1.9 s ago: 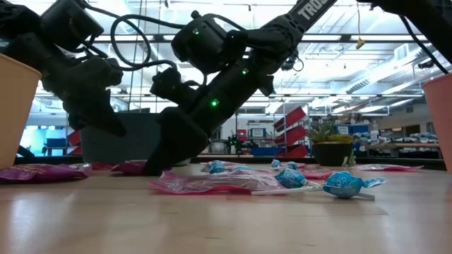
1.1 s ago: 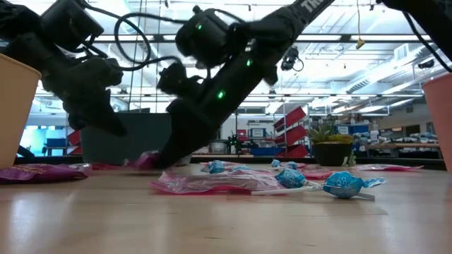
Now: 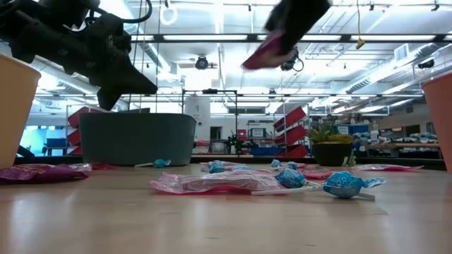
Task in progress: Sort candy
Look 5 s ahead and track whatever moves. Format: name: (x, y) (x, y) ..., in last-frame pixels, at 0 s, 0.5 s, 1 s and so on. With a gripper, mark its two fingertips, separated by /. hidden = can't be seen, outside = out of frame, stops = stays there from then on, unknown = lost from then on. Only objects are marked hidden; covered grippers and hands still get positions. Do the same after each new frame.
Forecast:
robot's left gripper: (157, 90)/(157, 89) (157, 88)/(157, 88) (158, 87)/(158, 87) (158, 88)/(158, 88) (158, 88)/(158, 88) (158, 88)/(158, 88) (158, 87)/(158, 87) (158, 80)/(158, 80) (165, 40)/(165, 39) outside outside
robot's right gripper: (286, 49)/(284, 52) (381, 13)/(378, 17) outside outside outside outside outside outside outside (188, 8)/(188, 9) (151, 24)/(151, 24)

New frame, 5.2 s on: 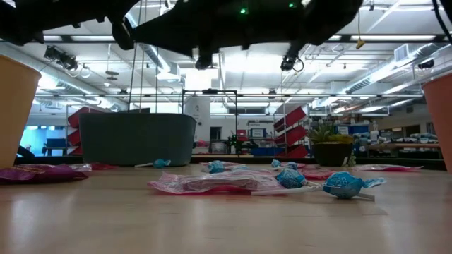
purple candy packet: (39, 174) (39, 174) (39, 174) (39, 174) (39, 174) (39, 174) (39, 174) (39, 174) (39, 172) (43, 168) (96, 162)
robot's right gripper: (134, 35)/(134, 36) (93, 77)/(95, 78) (69, 110)/(79, 113) (67, 115)/(84, 118) (52, 128)/(73, 129) (51, 158)/(71, 156) (63, 178)/(81, 171) (66, 176)/(82, 169) (76, 172)/(81, 170) (78, 164)/(78, 164) (138, 152)/(138, 152)

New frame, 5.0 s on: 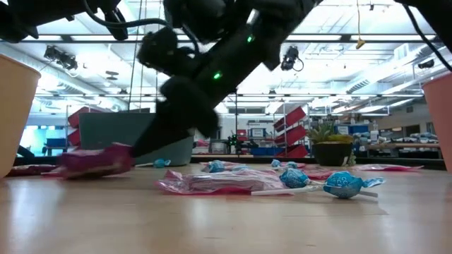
purple candy packet: (96, 162) (118, 172) (121, 172) (123, 172) (128, 157) (160, 89) (260, 59) (357, 18) hidden hidden hidden
robot's right gripper: (138, 152)/(138, 152) (159, 153)/(160, 151) (104, 145)/(114, 145) (117, 173)/(125, 169) (119, 166)/(120, 166) (166, 81)/(166, 81) (265, 48)/(265, 48) (360, 0)/(360, 0) outside outside outside

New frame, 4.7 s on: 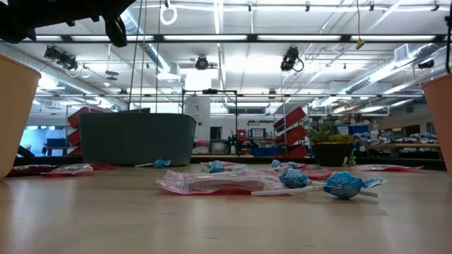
robot's left gripper: outside outside outside outside outside (149, 1)/(149, 1) (149, 0)/(149, 0) outside outside outside outside
robot's right gripper: outside outside outside outside outside outside outside outside (181, 34)/(181, 34) (134, 68)/(134, 68) (91, 88)/(92, 88)

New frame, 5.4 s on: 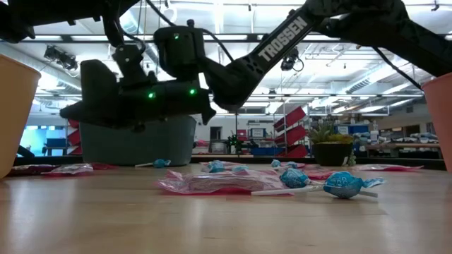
robot's left gripper: outside outside outside outside outside (149, 19)/(149, 19) (87, 91)/(87, 91) (46, 117)/(46, 117) (41, 136)/(41, 136) (46, 142)/(46, 142) (58, 143)/(58, 143)
robot's right gripper: (62, 111)/(62, 111) (59, 133)/(59, 133) (62, 137)/(62, 137) (81, 145)/(81, 145) (131, 131)/(131, 131) (199, 82)/(199, 82) (210, 69)/(210, 69) stops

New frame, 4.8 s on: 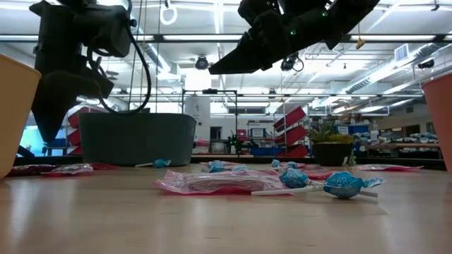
dark purple candy packet: (31, 170) (31, 170) (31, 170) (31, 170) (31, 170) (31, 170) (31, 170) (32, 167) (37, 166) (43, 167) (48, 168)
pink clear-wrapped candy: (69, 170) (69, 170) (69, 170) (69, 170) (69, 170) (69, 170) (69, 170) (70, 170) (74, 170) (80, 170) (85, 169)
robot's left gripper: (50, 142)/(50, 142) (63, 143)/(63, 143) (50, 155)/(50, 155) (53, 155)/(53, 155) (53, 155)/(53, 155) (60, 155)/(60, 155) (47, 165)/(47, 165) (57, 168)/(57, 168) (81, 168)/(81, 168) (66, 160)/(66, 160) (65, 162)/(66, 162)

